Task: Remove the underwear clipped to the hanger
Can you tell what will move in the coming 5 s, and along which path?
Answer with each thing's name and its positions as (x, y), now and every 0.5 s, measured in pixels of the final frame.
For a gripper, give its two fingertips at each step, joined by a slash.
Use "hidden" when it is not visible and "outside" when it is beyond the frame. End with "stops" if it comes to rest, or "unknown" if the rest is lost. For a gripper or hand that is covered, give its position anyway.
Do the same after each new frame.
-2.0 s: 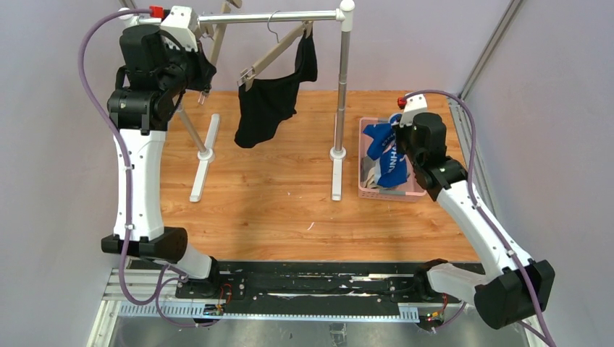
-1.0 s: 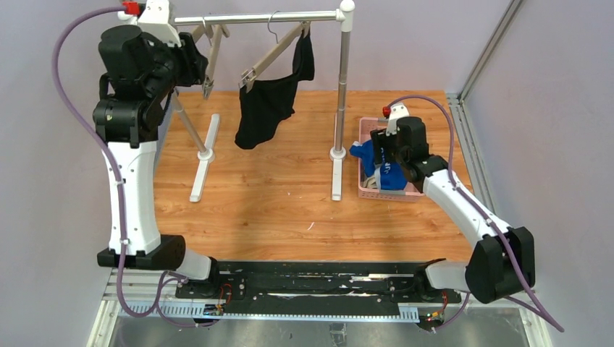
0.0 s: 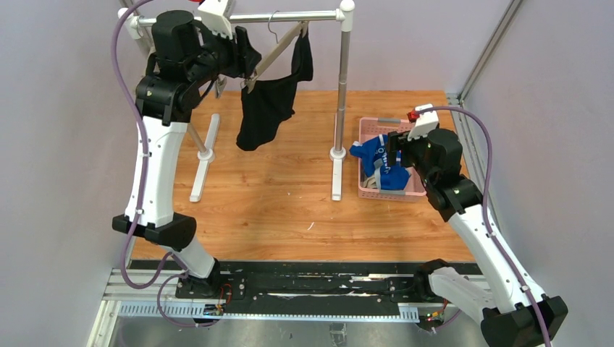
black underwear: (271, 101) (276, 97) (272, 96) (278, 84) (281, 84) (274, 87) (268, 97) (263, 107) (258, 122) (259, 122) (266, 156)
wooden clip hanger: (275, 52) (277, 51) (275, 50) (274, 44) (273, 44) (267, 47) (261, 52) (254, 63) (246, 82) (242, 83) (250, 121)
blue underwear with white lettering: (382, 163) (382, 163) (382, 163) (382, 163) (382, 163) (381, 163) (381, 164) (383, 164) (388, 161) (396, 161) (394, 164)
robot's left gripper: (244, 50)/(260, 55) (249, 48)/(266, 53) (259, 54)/(272, 58) (269, 57)/(270, 57) (271, 53)/(272, 53) (258, 59)/(259, 59) (255, 68)/(256, 69) (246, 79)/(247, 79) (238, 100)/(239, 101) (232, 103)/(233, 103) (239, 136)/(240, 136)
robot's right gripper: (387, 144)/(412, 138) (384, 148)/(409, 141) (383, 149)/(409, 142) (384, 150)/(409, 143) (383, 151)/(408, 144) (371, 158)/(394, 150) (367, 164)/(379, 159) (367, 157)/(368, 157) (389, 145)/(389, 145) (399, 149)/(403, 148) (384, 149)/(404, 144)

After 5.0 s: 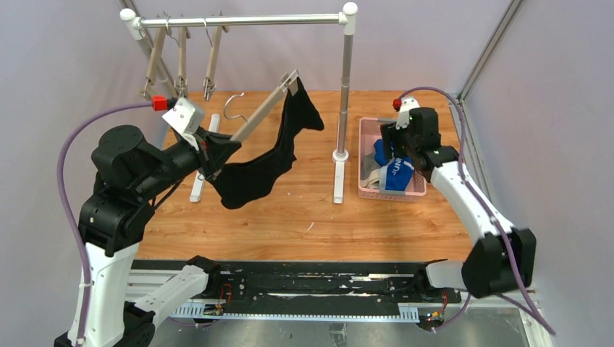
black underwear: (267, 159) (264, 202) (290, 221) (293, 208) (293, 213) (284, 216) (234, 233) (269, 214) (271, 209) (280, 204) (283, 205)
wooden clip hanger: (250, 125) (267, 176) (282, 190) (288, 181) (287, 182) (287, 181) (287, 173) (286, 150) (288, 138) (292, 129) (296, 127)
robot's left gripper: (240, 140)/(241, 141) (254, 187)/(254, 188) (265, 201)/(265, 201) (271, 191)/(271, 192) (270, 192)/(270, 193) (270, 192)/(271, 193) (272, 184)/(272, 185) (271, 162)/(271, 162) (275, 156)/(275, 156) (279, 146)/(279, 147) (282, 149)/(282, 149)
robot's right gripper: (384, 147)/(405, 141) (368, 155)/(386, 140) (355, 167)/(358, 145) (346, 180)/(345, 155) (336, 178)/(334, 157) (329, 167)/(329, 163) (330, 171)/(334, 148) (332, 152)/(341, 140) (323, 139)/(330, 123) (308, 133)/(311, 115) (296, 120)/(299, 104)

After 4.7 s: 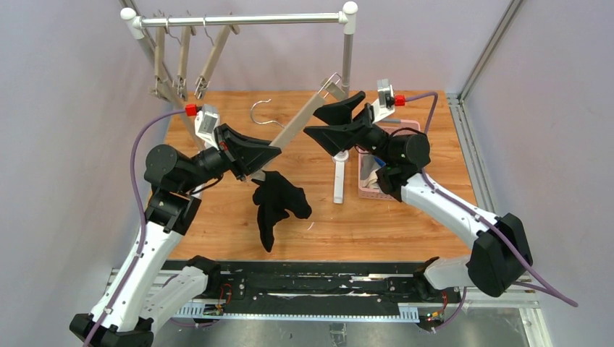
black underwear: (278, 203) (286, 206) (285, 200) (290, 201) (292, 201) (289, 202) (287, 205) (292, 208) (305, 231) stops
wooden clip hanger: (294, 127) (297, 127) (297, 128) (299, 132) (303, 132) stops
robot's left gripper: (279, 147)/(280, 147) (282, 148)/(283, 148) (281, 143)/(284, 150) (275, 152)/(283, 165) (272, 155)/(282, 168) (279, 163)/(281, 166) (276, 166)/(279, 171) (279, 170)/(281, 173) (275, 158)/(281, 173) (278, 146)/(285, 159) (285, 157)/(287, 162)
robot's right gripper: (305, 127)/(308, 109) (295, 116)/(296, 108) (295, 115)/(295, 113) (296, 119)/(296, 117) (300, 121)/(300, 118) stops

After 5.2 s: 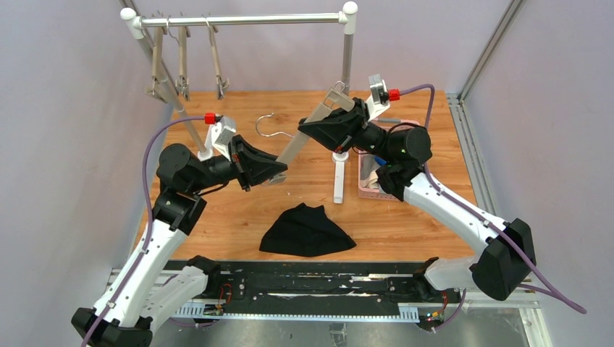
black underwear: (306, 233) (306, 233) (306, 233) (306, 233) (303, 233) (300, 234) (370, 192) (395, 166) (408, 153) (398, 148) (394, 150)
wooden clip hanger: (304, 135) (288, 125) (263, 113) (255, 116) (272, 99) (289, 70) (285, 51) (270, 44) (260, 44) (253, 50) (253, 53)
robot's left gripper: (286, 163)/(287, 164) (279, 157)/(279, 158) (249, 150)/(250, 150) (246, 142)/(246, 143) (264, 124)/(265, 124) (283, 95)/(284, 95) (281, 76)/(282, 76) (267, 69)/(268, 69) (256, 65)/(257, 65) (249, 65)/(263, 64) (232, 83)/(250, 82)
robot's right gripper: (299, 124)/(299, 121) (301, 135)/(303, 118) (298, 195)/(310, 178) (307, 252)/(316, 233) (300, 256)/(305, 244) (314, 238)/(315, 237) (384, 178)/(386, 178) (420, 145)/(422, 145) (430, 133)/(432, 133) (413, 131)/(415, 131) (406, 132)/(407, 132)

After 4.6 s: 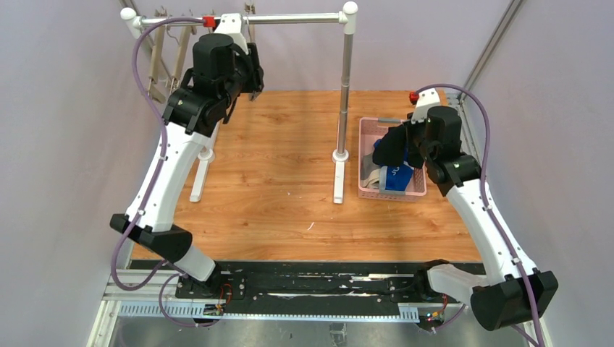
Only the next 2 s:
robot's left gripper: (246, 71)/(260, 70) (232, 85)/(251, 85) (217, 96)/(241, 99) (187, 97)/(215, 100) (195, 142)/(219, 148)
robot's right gripper: (411, 131)/(412, 130) (403, 139)/(405, 139) (392, 148)/(413, 144) (413, 130)/(441, 127) (432, 157)/(463, 154)

